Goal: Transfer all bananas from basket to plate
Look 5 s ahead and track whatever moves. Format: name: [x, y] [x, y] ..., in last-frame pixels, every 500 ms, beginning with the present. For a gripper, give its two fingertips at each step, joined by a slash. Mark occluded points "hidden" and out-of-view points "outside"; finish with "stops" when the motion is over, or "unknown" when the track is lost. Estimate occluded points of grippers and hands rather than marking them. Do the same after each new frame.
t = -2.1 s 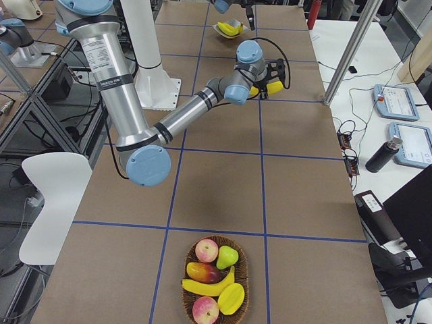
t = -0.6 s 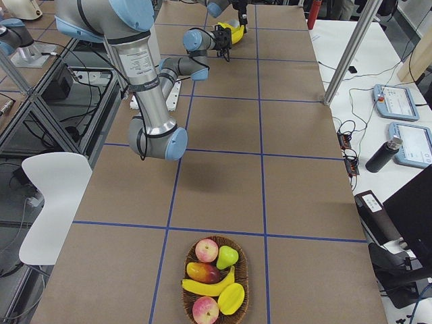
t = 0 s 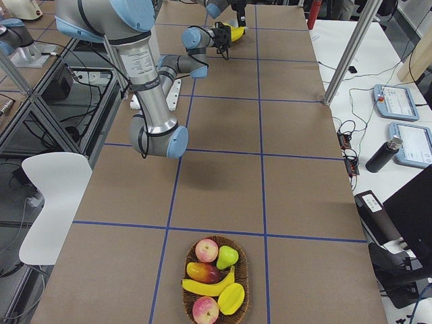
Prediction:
yellow banana: [234, 34] [236, 33] [238, 33] [239, 32] [238, 32] [238, 32] [237, 32] [233, 31] [227, 29] stops
robot's left gripper: [244, 35]/[244, 28] [242, 36]/[242, 29] [240, 38]/[240, 31] [239, 38]/[239, 33] [239, 38]/[239, 34] [240, 38]/[239, 35] [239, 39]/[239, 37] [236, 35]/[236, 35] [232, 29]/[230, 30] [232, 31]/[229, 32] [232, 32]/[229, 34]
robot's right gripper: [229, 34]/[229, 43] [232, 33]/[232, 42] [233, 31]/[232, 40] [233, 29]/[232, 38] [231, 25]/[231, 41] [232, 30]/[232, 49] [245, 59]/[245, 78] [252, 95]/[253, 113] [253, 122]/[255, 141] [253, 138]/[257, 157] [253, 140]/[257, 159]

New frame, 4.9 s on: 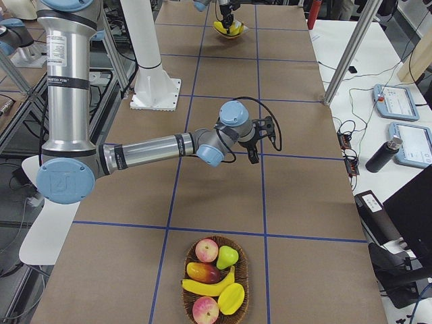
robot's left gripper: [232, 32]/[229, 34] [236, 23]/[231, 27] [242, 14]/[236, 16] stops
robot's right gripper: [253, 140]/[257, 159] [254, 144]/[258, 164] [248, 181]/[254, 202] [225, 229]/[233, 253] [195, 260]/[198, 287] [189, 273]/[189, 300] [189, 272]/[189, 298] [191, 271]/[192, 293] [191, 277]/[193, 296] [188, 281]/[190, 300] [186, 285]/[188, 302]

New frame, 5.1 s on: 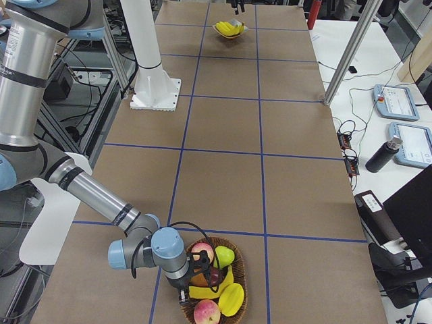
yellow banana: [212, 290] [216, 287] [220, 284] [224, 281] [231, 277] [238, 273] [243, 262] [247, 246] [256, 224] [267, 202] [274, 177]
pink apple: [207, 313] [207, 311] [207, 308] [208, 305] [208, 303] stops
robot's right gripper: [186, 285]/[188, 301] [190, 285]/[192, 298] [195, 284]/[197, 294] [200, 280]/[202, 290] [207, 278]/[209, 288] [219, 268]/[221, 279] [239, 238]/[242, 248] [242, 231]/[245, 240] [258, 213]/[261, 223] [267, 194]/[270, 204] [278, 162]/[280, 172]

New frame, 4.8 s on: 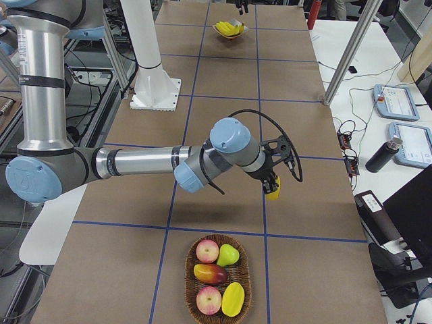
yellow banana: [273, 189] [277, 158] [280, 126] [281, 97] [280, 79] [279, 61] [276, 49] [273, 39] [268, 31] [266, 28] [264, 26]
robot's left gripper: [248, 14]/[242, 15] [251, 14]/[247, 15] [257, 13]/[254, 12] [263, 15]/[263, 11] [262, 23]/[265, 16] [259, 31]/[264, 21] [255, 36]/[263, 25] [252, 42]/[260, 30] [253, 41]/[263, 27] [257, 38]/[267, 23] [258, 37]/[268, 22]
robot's right gripper: [274, 176]/[276, 186] [280, 145]/[282, 154] [283, 115]/[285, 124] [285, 87]/[286, 96] [283, 67]/[284, 75] [280, 53]/[280, 61] [275, 42]/[275, 50] [271, 34]/[271, 42] [266, 28]/[265, 36] [263, 23]/[262, 32] [261, 23]/[261, 32]

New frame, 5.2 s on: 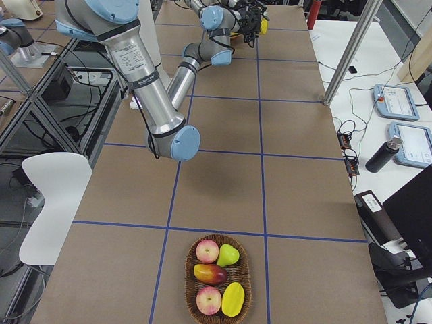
yellow banana: [263, 25] [263, 24] [263, 23] [257, 24] [246, 28] [235, 32] [227, 31] [222, 29] stops
robot's left gripper: [259, 37]/[268, 22] [260, 37]/[268, 23] [262, 34]/[267, 26] [262, 34]/[266, 27] [251, 36]/[255, 30] [238, 37]/[240, 33] [228, 36]/[227, 35] [230, 29]/[227, 29] stops
robot's right gripper: [260, 23]/[260, 31] [258, 22]/[257, 30] [257, 17]/[257, 33] [258, 22]/[257, 44] [267, 50]/[266, 70] [269, 88]/[271, 109] [264, 126]/[269, 148] [257, 158]/[265, 180] [252, 176]/[261, 199] [246, 188]/[256, 211] [245, 191]/[254, 213]

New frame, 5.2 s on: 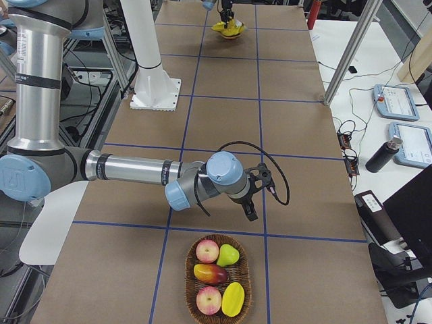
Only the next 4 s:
yellow banana: [223, 26] [210, 33] [201, 37] stops
robot's left gripper: [230, 29]/[226, 29] [231, 29]/[227, 29] [232, 28]/[226, 29] [233, 28]/[227, 29] [239, 20]/[234, 21] [245, 13]/[241, 16] outside/[242, 4] outside outside
robot's right gripper: [245, 191]/[254, 214] [245, 191]/[254, 214] [246, 190]/[255, 213] [246, 190]/[255, 213] [246, 192]/[254, 215] [246, 194]/[254, 217] [246, 195]/[252, 219] [237, 204]/[241, 227] [226, 209]/[229, 234]

